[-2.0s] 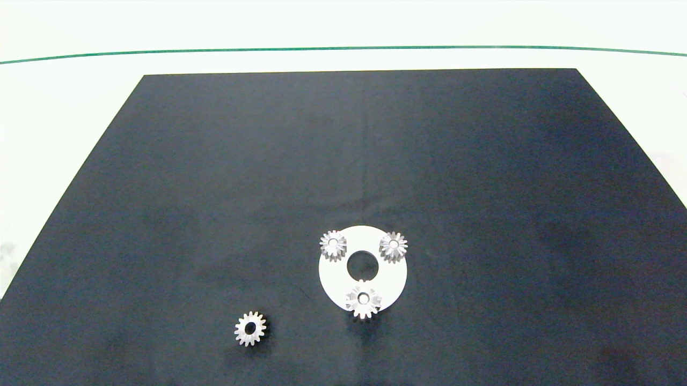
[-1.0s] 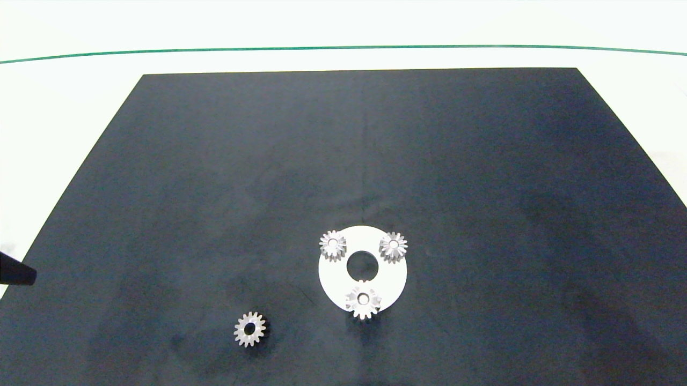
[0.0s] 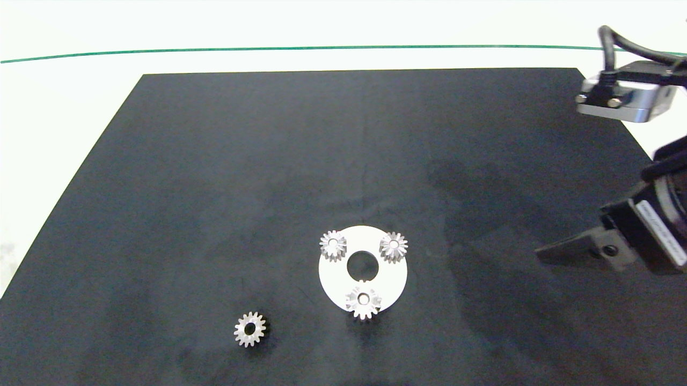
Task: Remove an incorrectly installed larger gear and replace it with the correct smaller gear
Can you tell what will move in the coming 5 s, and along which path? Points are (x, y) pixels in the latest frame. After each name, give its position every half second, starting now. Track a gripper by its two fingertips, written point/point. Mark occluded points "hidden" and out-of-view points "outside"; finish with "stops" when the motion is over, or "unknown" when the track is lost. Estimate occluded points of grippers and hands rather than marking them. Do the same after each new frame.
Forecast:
robot's right gripper: (535, 249)/(598, 205) (442, 314)/(502, 248) (425, 365)/(470, 289) (411, 362)/(462, 293) (355, 335)/(412, 272) (352, 336)/(402, 277) (349, 327)/(394, 271) (339, 322)/(383, 266) (338, 321)/(375, 274) (344, 318)/(373, 280) (349, 311)/(372, 282)

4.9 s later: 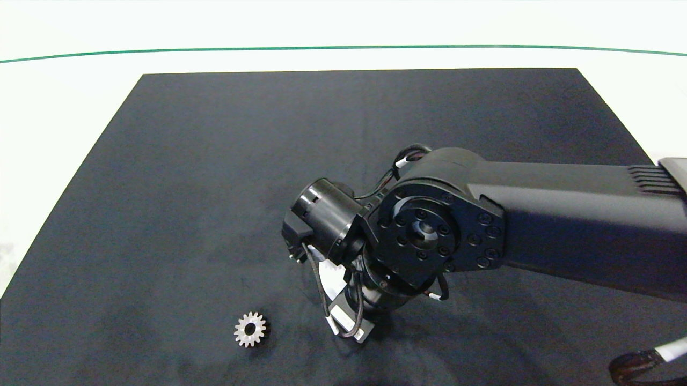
larger silver gear: hidden hidden hidden hidden hidden (421, 316) (459, 335) (465, 331) stops
robot's right gripper: (348, 313)/(372, 281) (352, 309)/(370, 285) (356, 304)/(367, 289) (359, 297)/(364, 290) (367, 282)/(367, 282) (422, 318)/(422, 318) (456, 339)/(456, 339) (467, 339)/(467, 339) (464, 327)/(464, 327) (437, 345)/(478, 303) (434, 347)/(480, 301)

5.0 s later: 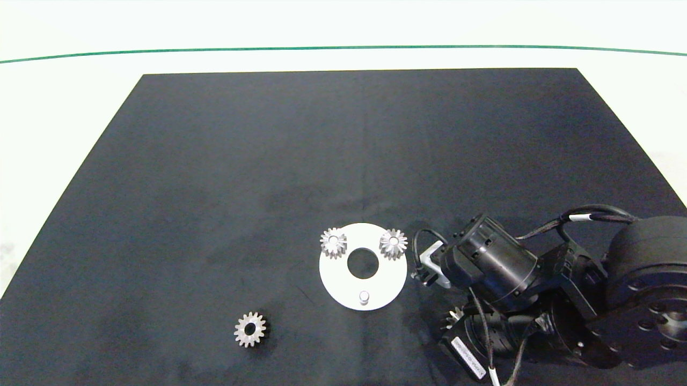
robot's left gripper: outside outside outside outside/(16, 305) (75, 274)/(161, 280) (115, 295)/(195, 308) (149, 302)/(232, 305) (198, 316)/(275, 322) (206, 315)/(281, 321) (212, 313)/(283, 317) (206, 317)/(275, 322)
robot's right gripper: (434, 347)/(480, 301) (443, 340)/(487, 289) (463, 291)/(519, 253) (500, 258)/(563, 226) (521, 244)/(588, 217) (520, 246)/(586, 219) (518, 247)/(584, 220) (517, 247)/(582, 220) (517, 248)/(582, 221) stops

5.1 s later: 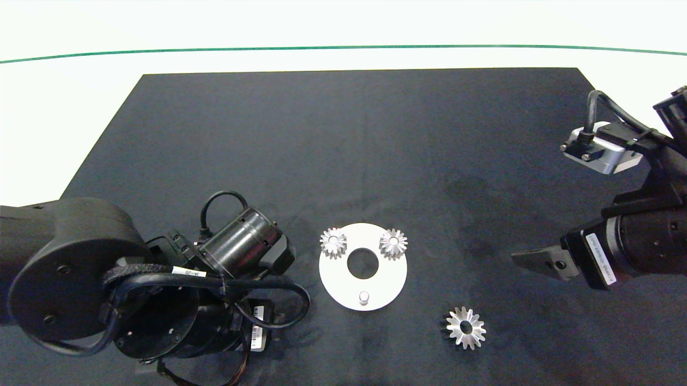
robot's left gripper: (205, 318)/(275, 323) (216, 327)/(280, 330) (222, 324)/(275, 326) (226, 324)/(268, 325) (231, 325)/(263, 326) (236, 325)/(257, 326) (243, 323)/(254, 324) (247, 322)/(251, 322) (262, 293)/(266, 294) (289, 296)/(293, 297) (320, 281)/(324, 282)
robot's right gripper: (515, 253)/(578, 225) (514, 254)/(577, 226) (513, 254)/(576, 226) (513, 255)/(576, 227) (512, 257)/(575, 229) (512, 258)/(575, 229) (511, 257)/(573, 229) (510, 256)/(572, 228) (509, 257)/(569, 228) (534, 245)/(594, 220) (585, 228)/(647, 208)

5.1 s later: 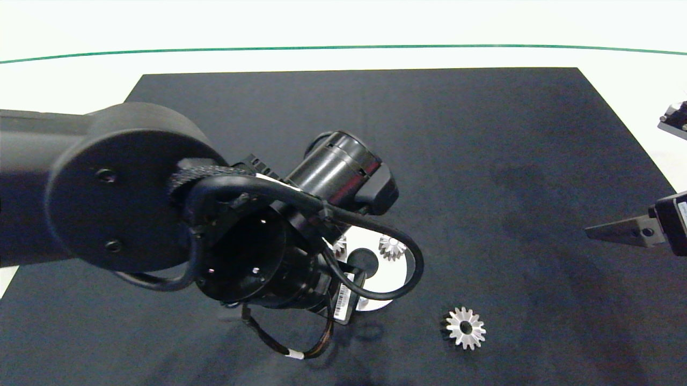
robot's left gripper: (323, 281)/(327, 282) (342, 290)/(346, 292) (354, 288)/(358, 290) (360, 287)/(364, 289) (364, 289)/(368, 291) (365, 289)/(369, 291) (352, 289)/(356, 291) (355, 288)/(359, 290) (361, 287)/(364, 289) (359, 288)/(363, 290) (329, 276)/(392, 306)
robot's right gripper: (588, 227)/(651, 207) (596, 225)/(660, 204) (605, 220)/(670, 202) (610, 219)/(675, 201) (613, 218)/(679, 200) stops

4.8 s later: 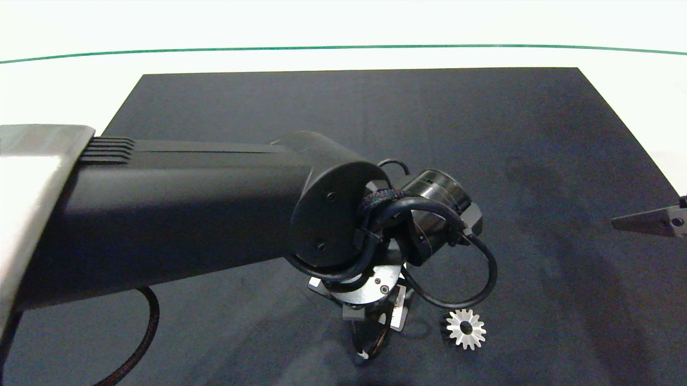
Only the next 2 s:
robot's left gripper: (357, 289)/(361, 291) (329, 276)/(393, 306) (304, 275)/(372, 303) (183, 229)/(266, 236) (67, 229)/(172, 218)
robot's right gripper: (616, 218)/(681, 201) (616, 218)/(681, 201) (615, 220)/(680, 203) (615, 226)/(680, 207) (619, 236)/(684, 215)

